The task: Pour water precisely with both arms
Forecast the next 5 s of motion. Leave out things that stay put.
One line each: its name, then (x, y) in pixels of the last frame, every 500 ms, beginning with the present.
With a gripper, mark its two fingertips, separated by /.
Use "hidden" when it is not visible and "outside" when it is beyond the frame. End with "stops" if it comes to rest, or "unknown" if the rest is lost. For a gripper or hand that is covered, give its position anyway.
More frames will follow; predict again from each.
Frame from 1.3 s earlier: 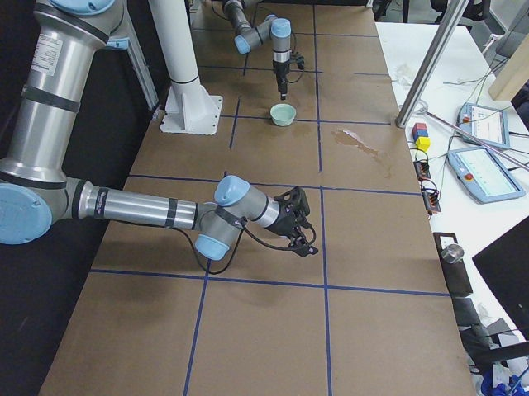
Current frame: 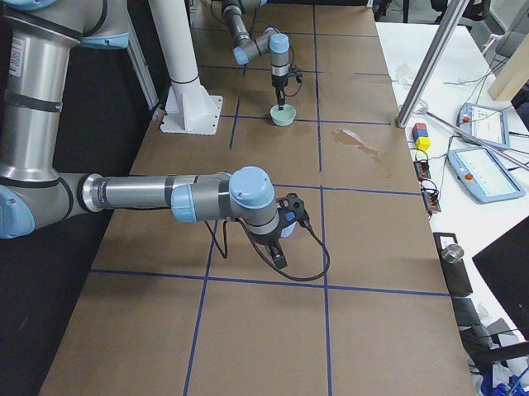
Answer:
pale green bowl: (283, 115) (283, 113) (284, 110) (286, 103) (289, 92) (292, 81) (294, 66) (294, 54) (294, 46) stops
robot's left gripper: (279, 108)/(281, 113) (278, 112)/(279, 113) (280, 110)/(280, 111) (283, 100)/(283, 101) (285, 91)/(285, 91) (288, 82)/(288, 82) (291, 69)/(291, 69) (291, 54)/(291, 54) (291, 48)/(291, 48) stops

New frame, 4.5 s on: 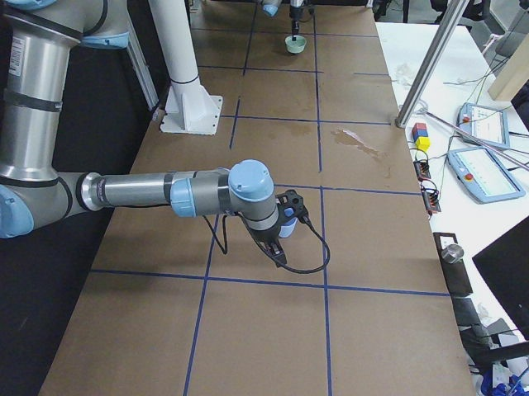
robot's left gripper: (292, 46)/(292, 47) (291, 47)/(291, 47) (290, 47)/(290, 47) (290, 43)/(292, 46) (295, 30)/(298, 34) (295, 19)/(296, 23) (297, 7)/(295, 12) outside/(292, 3) outside/(286, 0) outside/(280, 1) outside/(278, 1)
robot's right gripper: (266, 236)/(279, 262) (266, 236)/(279, 262) (266, 236)/(279, 262) (266, 235)/(279, 262) (266, 236)/(279, 262) (263, 237)/(276, 264) (261, 239)/(272, 266) (259, 240)/(269, 268) (257, 242)/(266, 270) stops

